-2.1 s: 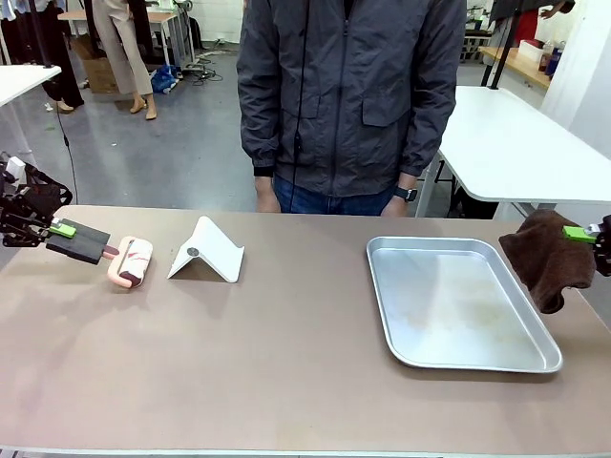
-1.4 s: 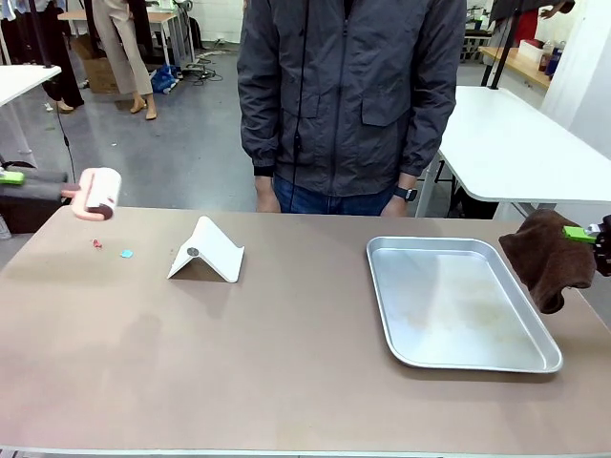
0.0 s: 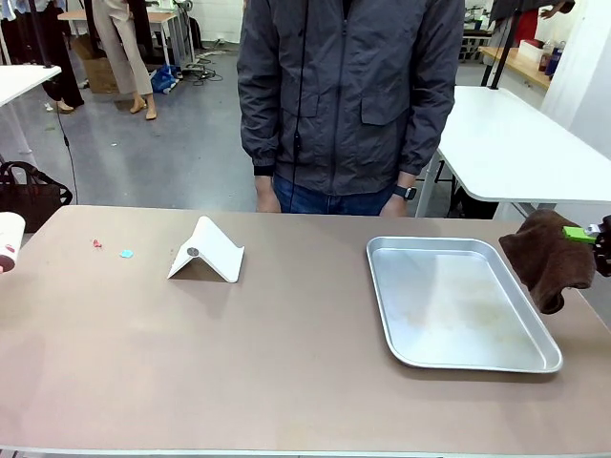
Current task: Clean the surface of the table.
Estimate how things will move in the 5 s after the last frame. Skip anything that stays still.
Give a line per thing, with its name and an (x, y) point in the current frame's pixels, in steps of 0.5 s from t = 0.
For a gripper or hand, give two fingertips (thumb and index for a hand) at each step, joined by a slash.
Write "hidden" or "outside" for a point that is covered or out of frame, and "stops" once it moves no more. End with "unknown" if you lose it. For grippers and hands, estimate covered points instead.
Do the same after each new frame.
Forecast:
pink lint roller with black grip: (0, 237) (0, 236) (20, 222) (27, 227) (32, 232) (45, 232) (66, 229) (84, 228) (102, 228) (114, 223) (102, 199)
red paper scrap: (97, 244) (97, 244) (97, 244) (97, 244) (97, 244) (97, 244) hidden hidden (137, 230) (155, 231) (146, 203)
hand on the right: (381, 222)/(386, 235) (380, 221)/(385, 234) (378, 221)/(382, 233) (376, 220)/(381, 232) (374, 219)/(379, 232) (373, 219)/(378, 232) (373, 219)/(378, 232) (375, 220)/(380, 232) (378, 221)/(382, 233) (384, 223)/(389, 235) (394, 225)/(399, 237)
robot's left gripper: outside outside outside outside outside (7, 215)/(4, 222) (36, 212)/(32, 219) (60, 209)/(55, 216) (78, 208)/(73, 215) (93, 208)/(88, 215) (74, 178)/(72, 186)

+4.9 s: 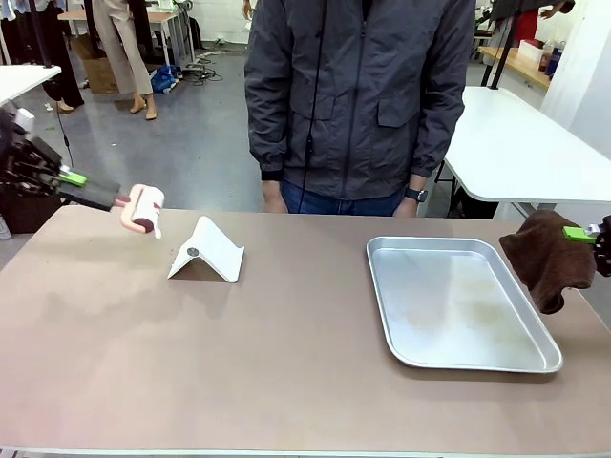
pink lint roller with black grip: (114, 201) (55, 189) hidden hidden hidden hidden hidden (0, 240) (50, 210) (90, 203) (123, 199)
brown cloth: (548, 257) (548, 257) (548, 257) (548, 257) (548, 257) (548, 257) (540, 256) (484, 248) (377, 225) (347, 236) (324, 247)
red paper scrap: (158, 206) (99, 189) hidden hidden hidden hidden hidden (24, 258) (107, 216) hidden hidden
hand on the left: (287, 222)/(281, 235) (293, 223)/(286, 236) (289, 221)/(282, 233) (284, 219)/(278, 231) (280, 217)/(273, 229) (266, 217)/(260, 230) (263, 219)/(256, 231) (263, 219)/(256, 231) (265, 218)/(259, 230) stops
hand on the right: (392, 224)/(397, 237) (401, 227)/(406, 239) (395, 226)/(400, 239) (389, 225)/(394, 238) (384, 224)/(389, 237) (368, 221)/(373, 233) (368, 219)/(373, 231) (371, 219)/(376, 231) (378, 219)/(383, 232) stops
robot's left gripper: (86, 187)/(84, 195) (8, 170)/(9, 180) outside outside outside outside outside outside outside (71, 175)/(70, 187) (71, 175)/(70, 187)
robot's right gripper: (562, 239)/(565, 235) (562, 239)/(565, 234) (562, 239)/(565, 234) (562, 239)/(565, 234) (563, 239)/(565, 234) (563, 239)/(565, 234) (562, 240)/(565, 236) (494, 230)/(495, 226) (380, 207)/(381, 203) (329, 226)/(329, 223) (330, 224)/(329, 220)

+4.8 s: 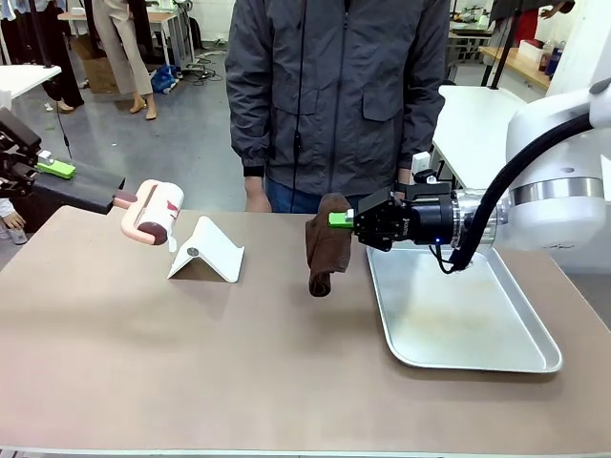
pink lint roller with black grip: (115, 199) (134, 199) (166, 194) (192, 202) (208, 213) (211, 224) (213, 227) (214, 229) (215, 231) stops
brown cloth: (328, 242) (318, 253) (307, 266) stops
blue paper scrap: hidden (164, 212) (189, 212) (209, 221) (221, 232) (221, 242) (224, 246) (226, 247) (229, 249) (231, 251) (233, 252)
robot's left gripper: (72, 175)/(71, 187) (92, 173)/(88, 184) (142, 164)/(135, 172) (173, 173)/(165, 179) (199, 183)/(190, 188) (199, 194)/(190, 198) (204, 197)/(196, 201) (203, 202)/(194, 206) (202, 203)/(193, 208) (204, 209)/(195, 214) (203, 210)/(195, 214)
robot's right gripper: (329, 225)/(329, 221) (320, 234)/(319, 230) (308, 252)/(307, 249) (301, 250)/(300, 247) (308, 246)/(307, 242) stops

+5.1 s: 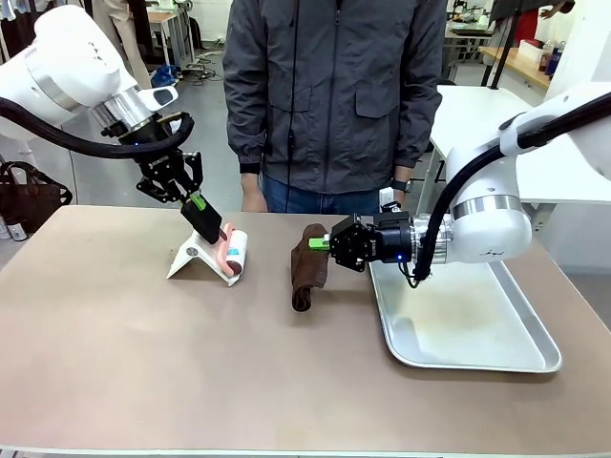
brown cloth: (309, 266) (309, 267) (313, 276) (317, 285) (320, 289) stops
robot's left gripper: (203, 210)/(194, 214) (203, 210)/(194, 214) (202, 210)/(193, 214) (205, 206)/(185, 216) (196, 210)/(169, 221) (186, 195)/(149, 211) (141, 191)/(106, 210) (37, 199)/(21, 232) (5, 227)/(8, 266) (12, 218)/(32, 257) (20, 212)/(41, 251)
robot's right gripper: (310, 249)/(309, 246) (310, 249)/(309, 246) (318, 263)/(316, 260) (331, 287)/(317, 269) (337, 289)/(317, 265) (339, 289)/(315, 268) (369, 269)/(334, 256) (416, 247)/(386, 218) (470, 238)/(464, 192) (511, 244)/(520, 193) (511, 246)/(519, 196)

